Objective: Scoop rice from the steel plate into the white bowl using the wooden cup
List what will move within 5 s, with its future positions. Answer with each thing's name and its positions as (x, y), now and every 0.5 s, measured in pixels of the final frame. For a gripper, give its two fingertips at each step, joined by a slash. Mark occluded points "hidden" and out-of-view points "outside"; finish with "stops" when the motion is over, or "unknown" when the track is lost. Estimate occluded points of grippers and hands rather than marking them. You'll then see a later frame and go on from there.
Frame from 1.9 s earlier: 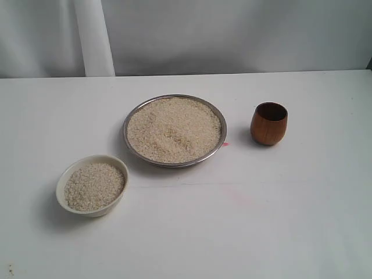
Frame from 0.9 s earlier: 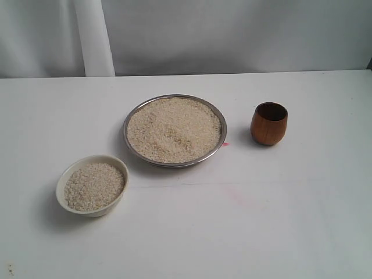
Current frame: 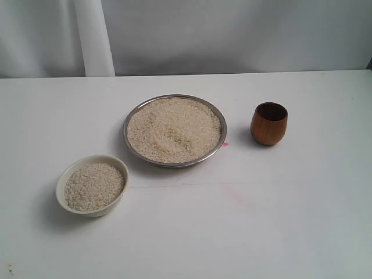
robot's right gripper: outside outside outside outside outside outside (335, 6)/outside (298, 52)/(358, 42) (261, 110)/(309, 93) (255, 140)/(298, 124) (249, 136)/(290, 122)

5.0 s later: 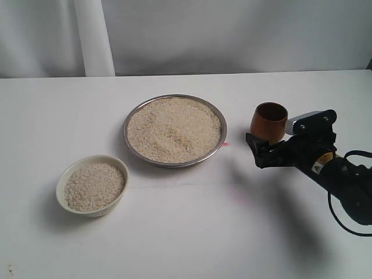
wooden cup: (269, 123) (269, 123) (269, 123) (269, 123) (269, 123) (270, 122) (270, 121) (267, 118) (264, 115) (262, 66) (220, 24)
robot's right gripper: (249, 136)/(290, 122) (251, 133)/(292, 122) (247, 127)/(285, 118) (246, 123)/(284, 115) (244, 122)/(282, 113) (244, 122)/(282, 113) (249, 121)/(277, 114) (248, 120)/(275, 116) (241, 117)/(268, 107) (239, 77)/(269, 57) (215, 41)/(237, 1)

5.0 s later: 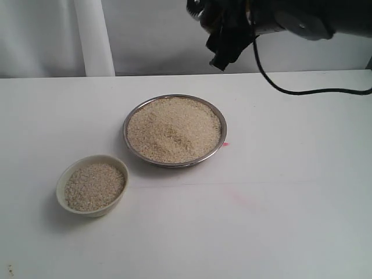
wooden cup: (220, 24) (209, 82) (202, 105) (202, 106) (203, 109) (203, 114) (198, 121) (189, 123) (182, 123) (176, 121) (169, 119)
steel plate of rice: (174, 131) (174, 131) (174, 131) (174, 131) (174, 131) (174, 131) (174, 130) (170, 129) (165, 128) (163, 126) (161, 124)
robot's right gripper: (215, 41)/(237, 1) (210, 97)/(205, 59) (228, 113)/(208, 85) (218, 119)/(197, 94) (219, 120)/(197, 96) (217, 126)/(197, 102) (213, 135)/(197, 109) (198, 142)/(188, 112) (184, 145)/(178, 114) (168, 142)/(176, 112) (160, 137)/(176, 111)

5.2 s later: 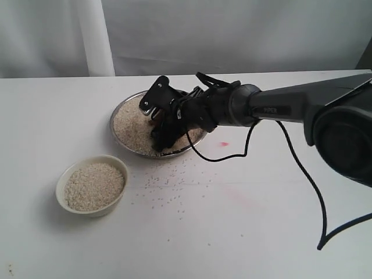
wooden cup: (166, 118) (158, 88) (146, 77) (124, 108) (119, 123) (119, 132) (118, 137) (114, 135) (112, 134) (114, 139) (109, 141)
robot's right gripper: (158, 135)/(175, 110) (146, 96)/(170, 74) (131, 73)/(158, 48) (103, 115)/(120, 79) (108, 151)/(109, 111) (119, 155)/(106, 117) (126, 150)/(109, 113) (124, 146)/(102, 111) (122, 142)/(97, 109) (128, 149)/(101, 121) (116, 150)/(85, 123)

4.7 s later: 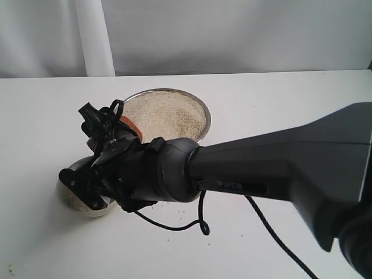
wooden cup: (115, 141) (105, 142) (97, 139) (104, 123) (158, 77) (189, 69) (204, 77) (196, 98) (191, 96) (183, 100) (177, 106)
robot's right gripper: (127, 149)/(100, 120) (109, 151)/(75, 126) (107, 144)/(70, 122) (108, 140)/(77, 111) (142, 86)/(144, 42) (202, 77)/(205, 39) (204, 94)/(205, 61) (204, 115)/(196, 85) (206, 105)/(191, 78) (195, 107)/(178, 82) (185, 114)/(169, 89)

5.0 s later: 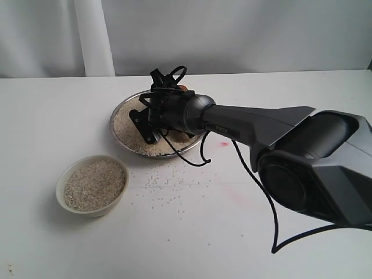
wooden cup: (177, 106) (168, 112) (159, 112) (152, 111) (144, 87) (132, 63) (109, 90) (103, 120) (109, 134) (110, 144) hidden
steel plate of rice: (160, 123) (157, 124) (155, 124) (153, 124) (150, 124) stops
robot's right gripper: (185, 114)/(169, 89) (169, 124)/(159, 95) (150, 131)/(152, 101) (144, 125)/(158, 100) (135, 121)/(154, 98) (126, 73)/(147, 47) (94, 109)/(106, 74) (103, 145)/(107, 108) (111, 161)/(104, 123) (115, 156)/(103, 119) (118, 159)/(98, 126)

